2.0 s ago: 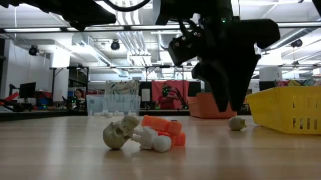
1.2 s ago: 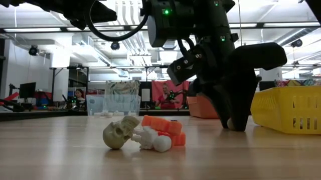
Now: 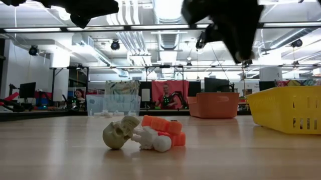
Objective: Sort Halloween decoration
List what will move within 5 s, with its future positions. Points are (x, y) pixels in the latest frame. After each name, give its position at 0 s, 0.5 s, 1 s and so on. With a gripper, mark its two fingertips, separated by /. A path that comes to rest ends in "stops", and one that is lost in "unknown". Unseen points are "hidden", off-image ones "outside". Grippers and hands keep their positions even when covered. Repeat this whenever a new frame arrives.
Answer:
small white decoration: hidden hidden hidden hidden hidden hidden hidden hidden hidden (150, 80) (124, 84)
robot's left gripper: (117, 8)/(117, 6) (118, 8)/(117, 5) (120, 11)/(120, 9) (126, 32)/(126, 29) (141, 58)/(140, 55) (159, 88)/(158, 87) (157, 115)/(157, 118) (163, 131)/(162, 136) (160, 131)/(159, 132) (147, 81)/(147, 81) (121, 72)/(121, 72)
robot's right gripper: (246, 58)/(241, 61) (271, 76)/(267, 78) (253, 59)/(248, 67) (192, 2)/(187, 12) outside/(199, 12) (219, 1)/(214, 13) (215, 8)/(210, 19) (212, 18)/(208, 28) (211, 16)/(208, 27) (210, 14)/(206, 25) (208, 16)/(205, 26)

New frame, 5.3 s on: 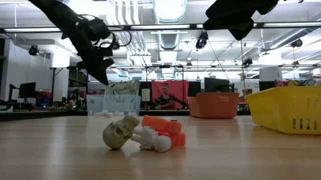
small white decoration: (108, 86) (106, 100) (105, 107) (105, 110) (105, 113) stops
robot's left gripper: (107, 83)/(107, 83) (105, 90)/(105, 90) (104, 102)/(104, 102) (105, 103)/(105, 104) (106, 99)/(107, 100) (120, 66)/(122, 66) (113, 41)/(114, 39) (98, 37)/(95, 33) (113, 65)/(109, 64) (147, 73)/(143, 74) (153, 79)/(147, 80)
robot's right gripper: (208, 16)/(205, 26) (206, 22)/(204, 31) (207, 23)/(205, 32) (207, 23)/(205, 32) (207, 25)/(205, 33) (207, 25)/(205, 33) (206, 24)/(204, 32) (201, 28)/(200, 36) (197, 25)/(196, 36) (205, 18)/(202, 32) outside/(233, 19)

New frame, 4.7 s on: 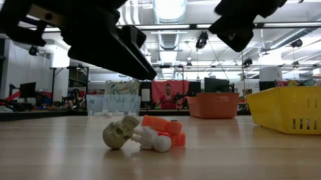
small orange decoration: hidden hidden hidden hidden hidden hidden hidden hidden (162, 67) (157, 28) (168, 28)
robot's left gripper: (152, 78)/(146, 78) (161, 72)/(152, 73) (158, 87)/(145, 88) (160, 95)/(147, 97) (167, 113)/(153, 115) (163, 132)/(148, 136) (158, 136)/(152, 138) (154, 135)/(154, 135) (157, 73)/(157, 73) (152, 32)/(152, 32) (162, 33)/(162, 33)
robot's right gripper: (216, 14)/(210, 29) outside/(234, 20) (237, 5)/(227, 24) (232, 6)/(224, 24) (232, 6)/(223, 24) (229, 8)/(221, 25) (227, 10)/(219, 26) (227, 10)/(219, 26) (202, 17)/(198, 28) (173, 25)/(175, 30) (167, 25)/(169, 30)

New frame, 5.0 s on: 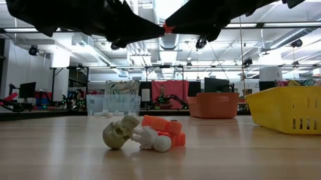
small orange decoration: (168, 28) (169, 29) (169, 33) (183, 57) (191, 84) hidden hidden hidden hidden hidden hidden
robot's left gripper: (162, 33)/(162, 33) (165, 32)/(165, 32) (162, 43)/(162, 39) (160, 46)/(160, 42) (160, 46)/(160, 42) (160, 48)/(160, 44) (160, 48)/(160, 44) (152, 41)/(151, 33) (137, 11)/outside (55, 27)/(51, 9) outside
robot's right gripper: (167, 25)/(169, 30) (167, 28)/(168, 30) (169, 25)/(170, 26) (185, 53)/(185, 54) (195, 88)/(195, 88) (212, 100)/(212, 100) (211, 101)/(211, 101) (205, 81)/(206, 81) (197, 39)/(197, 40) (202, 14)/(200, 17) (203, 12)/(201, 15)

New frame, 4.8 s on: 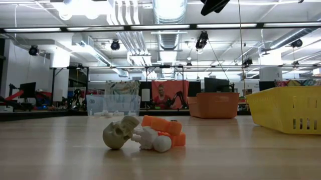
small beige skull: hidden hidden hidden hidden hidden hidden hidden hidden (228, 27) (249, 43) (267, 63)
robot's left gripper: outside outside outside outside outside outside (70, 2)/outside outside (214, 4)/(218, 2) (243, 52)/(247, 51) (267, 62)/(273, 60)
robot's right gripper: (206, 11)/(203, 14) (202, 13)/(199, 17) (202, 14)/(199, 17) (202, 14)/(199, 17) (204, 18)/(201, 21) (204, 19)/(201, 22) (210, 27)/(207, 30) (236, 15)/(230, 19) outside outside outside

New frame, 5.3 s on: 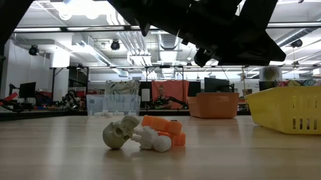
robot's left gripper: (265, 64)/(277, 60) (253, 55)/(269, 50) (186, 53)/(192, 55) (128, 57)/(128, 59) (66, 57)/(55, 56) (63, 51)/(46, 46) (75, 53)/(62, 48) (79, 46)/(66, 38) (87, 41)/(78, 33) (91, 38)/(84, 30) (91, 38)/(84, 30)
robot's right gripper: outside outside outside outside outside (182, 36)/(179, 41) (189, 73)/(182, 79) (184, 67)/(174, 76) (184, 67)/(171, 78) (169, 125)/(158, 126) (159, 119)/(154, 121)

